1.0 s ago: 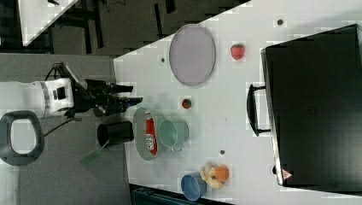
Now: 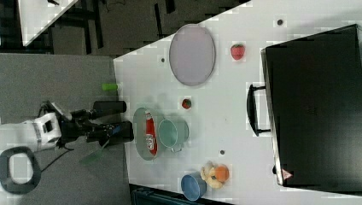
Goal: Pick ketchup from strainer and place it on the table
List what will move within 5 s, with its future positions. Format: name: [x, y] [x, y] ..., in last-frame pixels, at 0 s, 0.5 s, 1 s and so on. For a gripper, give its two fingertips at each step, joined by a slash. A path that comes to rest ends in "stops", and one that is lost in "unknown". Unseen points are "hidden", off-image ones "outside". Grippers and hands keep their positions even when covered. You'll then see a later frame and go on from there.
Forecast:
red ketchup bottle: [150, 134] [150, 134] [150, 134] [150, 134] [150, 133] [149, 132] [133, 131] [121, 124] [137, 104] [152, 84] [170, 78]
black robot gripper: [115, 110]/[124, 126] [113, 128]/[122, 136] [112, 146]/[120, 145] [143, 143]/[139, 144] [149, 144]/[144, 144] [154, 144]/[148, 144] [139, 145]/[133, 144] [127, 140]/[122, 139] [141, 122]/[135, 121] [156, 105]/[149, 103] [172, 98]/[165, 96]

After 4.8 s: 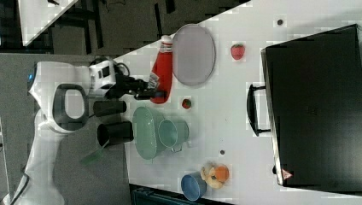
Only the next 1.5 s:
red ketchup bottle: [162, 72] [182, 85] [202, 98] [219, 110]
black robot gripper: [165, 94]/[158, 92] [182, 103]/[176, 102] [199, 112]/[194, 111] [214, 121]/[210, 119]

